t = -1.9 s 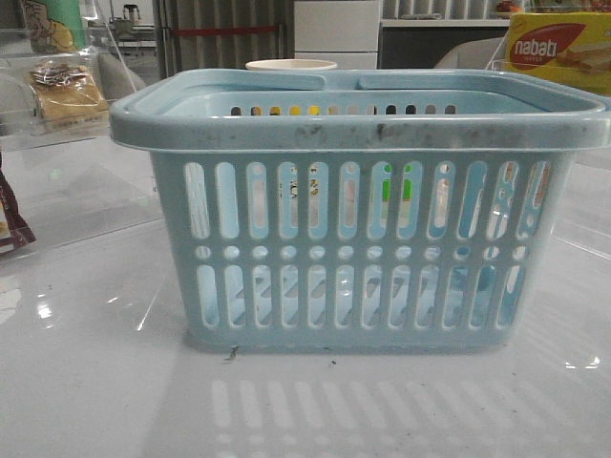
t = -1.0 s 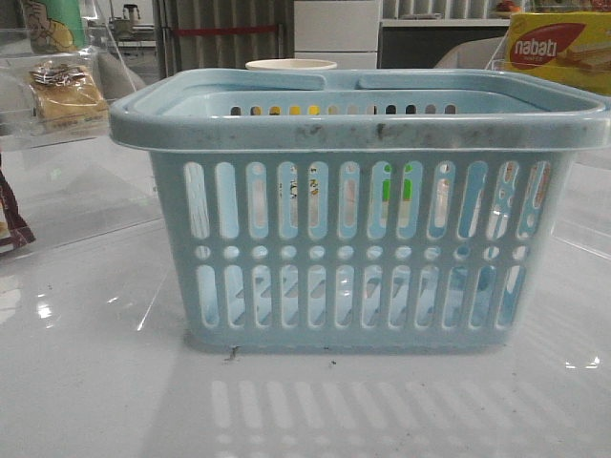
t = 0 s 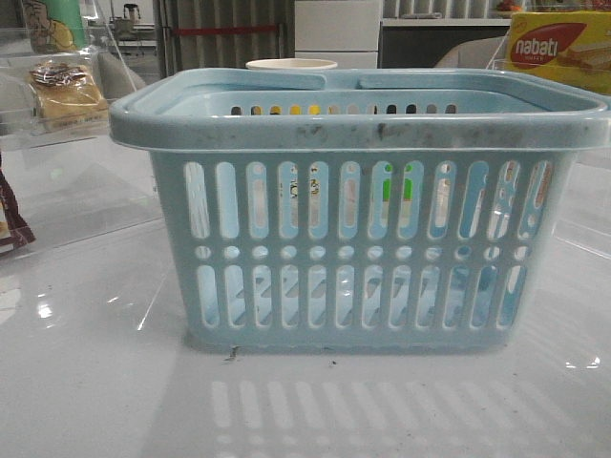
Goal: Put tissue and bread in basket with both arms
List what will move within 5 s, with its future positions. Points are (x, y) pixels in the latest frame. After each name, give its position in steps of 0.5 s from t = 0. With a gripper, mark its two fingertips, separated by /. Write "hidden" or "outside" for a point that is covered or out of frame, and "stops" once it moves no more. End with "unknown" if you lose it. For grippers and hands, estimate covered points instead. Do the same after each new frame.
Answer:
black tissue pack: hidden hidden hidden hidden hidden hidden hidden hidden hidden (373, 140) (399, 199)

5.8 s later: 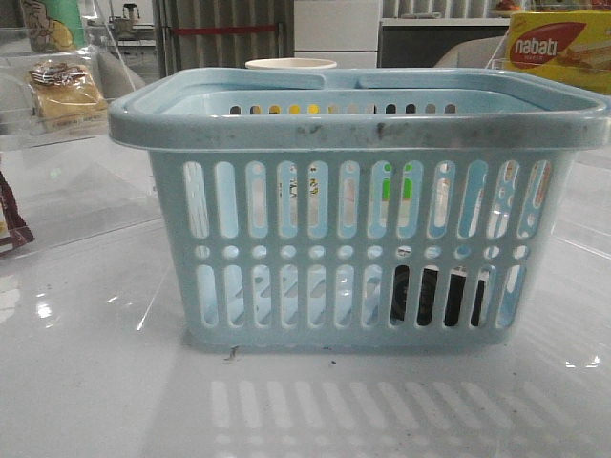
bagged bread: (65, 94) (65, 93) (74, 93) hidden hidden (344, 234) stops
left gripper: outside (56, 79)/(62, 35) (59, 94)/(83, 48) outside outside (260, 12)/(324, 14) outside outside outside outside outside

